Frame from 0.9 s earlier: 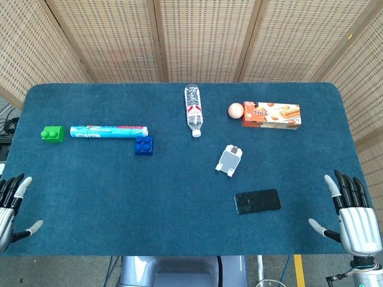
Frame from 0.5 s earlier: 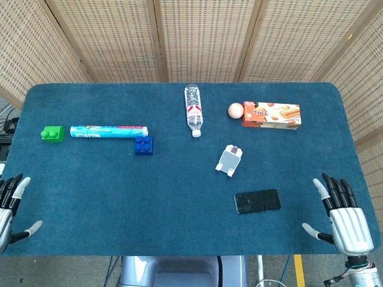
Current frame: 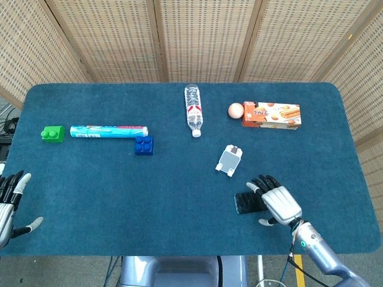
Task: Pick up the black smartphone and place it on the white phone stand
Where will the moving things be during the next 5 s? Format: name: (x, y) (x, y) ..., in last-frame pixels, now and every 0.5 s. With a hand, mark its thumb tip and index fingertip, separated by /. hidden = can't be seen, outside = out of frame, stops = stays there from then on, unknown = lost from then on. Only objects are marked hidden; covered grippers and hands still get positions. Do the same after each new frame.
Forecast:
black smartphone: (257, 202) (257, 202) (257, 201) (256, 199) (254, 196) (249, 165) (235, 148) (235, 154) (234, 158) stops
right robot hand: (260, 221)/(247, 184) (257, 215)/(246, 184) (259, 213)/(249, 186) (258, 210)/(249, 187) (257, 207)/(247, 184) (250, 174)/(236, 158) (244, 156)/(217, 149) (245, 159)/(219, 151) (245, 162)/(219, 155) (244, 164)/(218, 157) (244, 162)/(214, 156)

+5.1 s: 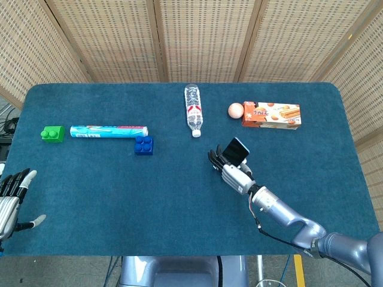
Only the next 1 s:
left robot hand: (45, 216)/(36, 171) (46, 215)/(36, 171) (40, 215)/(27, 171)
right robot hand: (244, 161)/(212, 155) (245, 163)/(214, 154) (266, 175)/(250, 155)

